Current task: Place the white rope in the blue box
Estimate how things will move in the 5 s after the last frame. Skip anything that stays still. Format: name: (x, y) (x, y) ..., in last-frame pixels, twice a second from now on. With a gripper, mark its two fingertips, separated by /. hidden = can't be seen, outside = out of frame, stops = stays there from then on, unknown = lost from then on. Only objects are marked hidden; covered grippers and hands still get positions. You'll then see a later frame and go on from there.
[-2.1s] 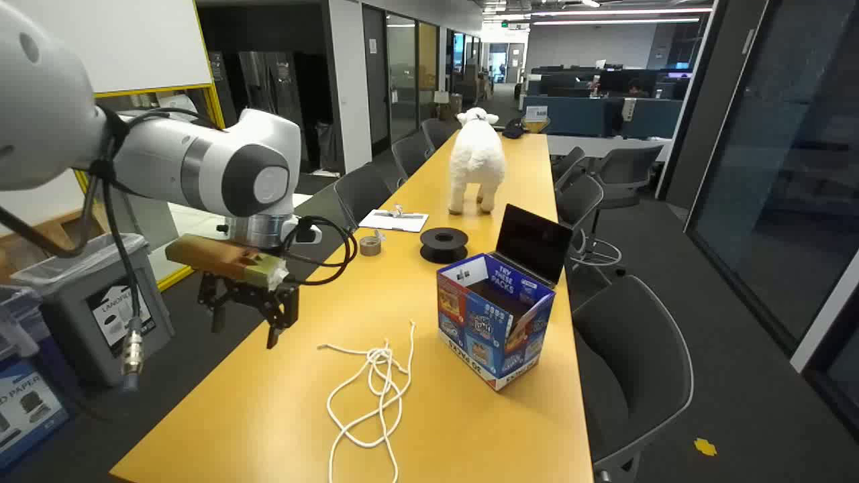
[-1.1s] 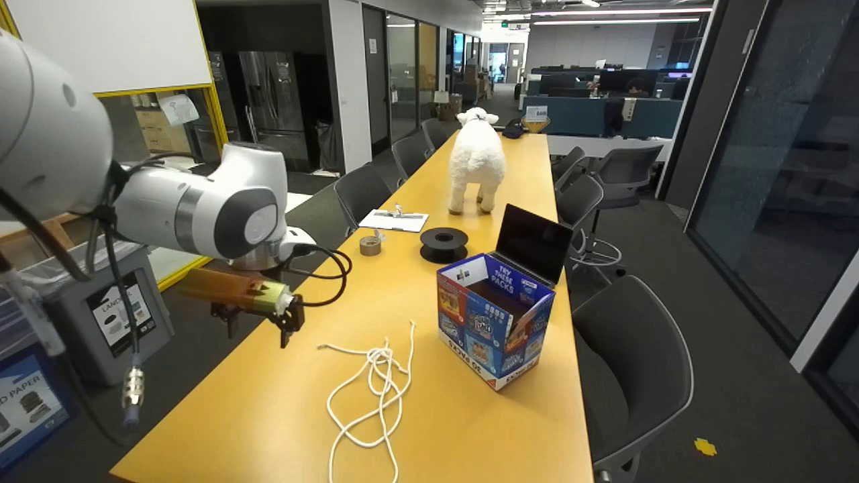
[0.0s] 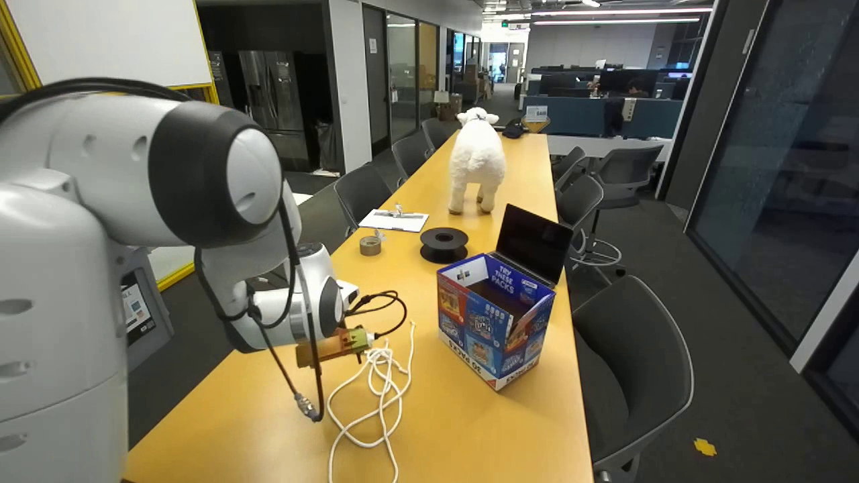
white rope: (373, 398) (373, 398) (373, 398) (373, 398) (373, 398) (373, 398) (373, 398) (373, 398) (373, 398) (376, 397) (389, 383)
gripper: (357, 359)/(321, 371) (388, 363)/(355, 375) (402, 362)/(370, 373) (410, 363)/(378, 372) (412, 367)/(379, 374) (412, 366)/(380, 371) (413, 370)/(380, 372) (413, 373)/(381, 375) (405, 370)/(391, 371) (400, 370)/(396, 370) (422, 343)/(418, 343)

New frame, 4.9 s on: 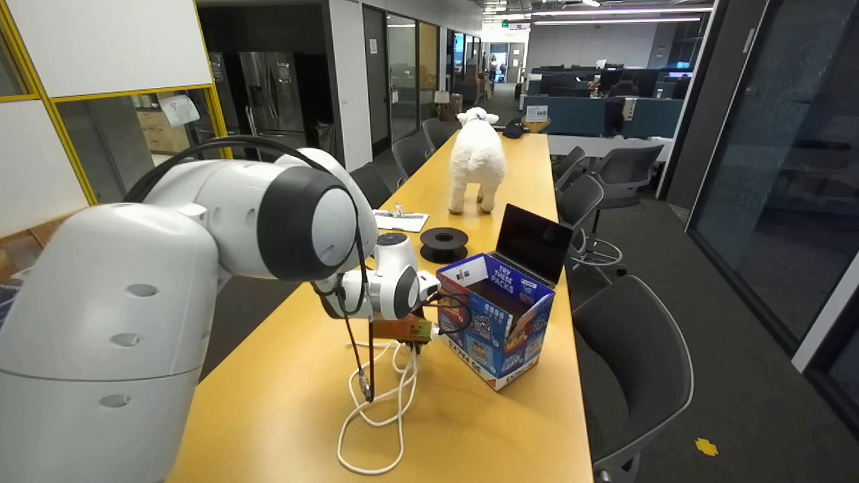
white rope: (384, 390) (419, 321) (447, 251) (463, 224) (476, 206) (483, 198) (489, 205) (490, 216) (490, 227) (487, 238) (482, 249)
gripper: (418, 351)/(415, 351) (436, 281)/(433, 281) (453, 202)/(450, 203) (473, 158)/(471, 158) (486, 153)/(484, 153) (493, 142)/(490, 142) (494, 152)/(491, 151) (493, 167)/(491, 167) (494, 182)/(492, 182) (491, 202)/(489, 202) (484, 222)/(482, 222)

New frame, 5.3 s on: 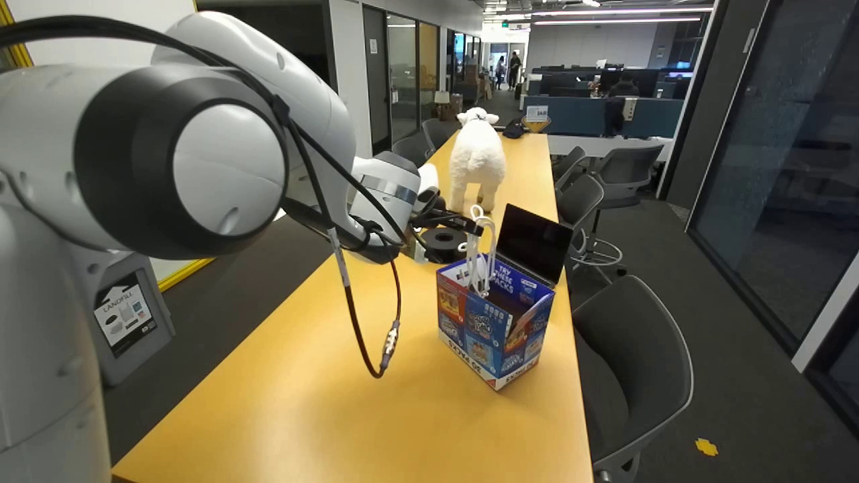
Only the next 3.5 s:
white rope: (479, 256) (487, 290) hidden hidden hidden hidden hidden hidden
gripper: (480, 230)/(478, 230) (483, 234)/(473, 232) (477, 243)/(452, 239) (454, 274)/(421, 269) (432, 251)/(389, 244) (404, 219)/(339, 218) (309, 230)/(229, 226) (278, 278)/(197, 271)

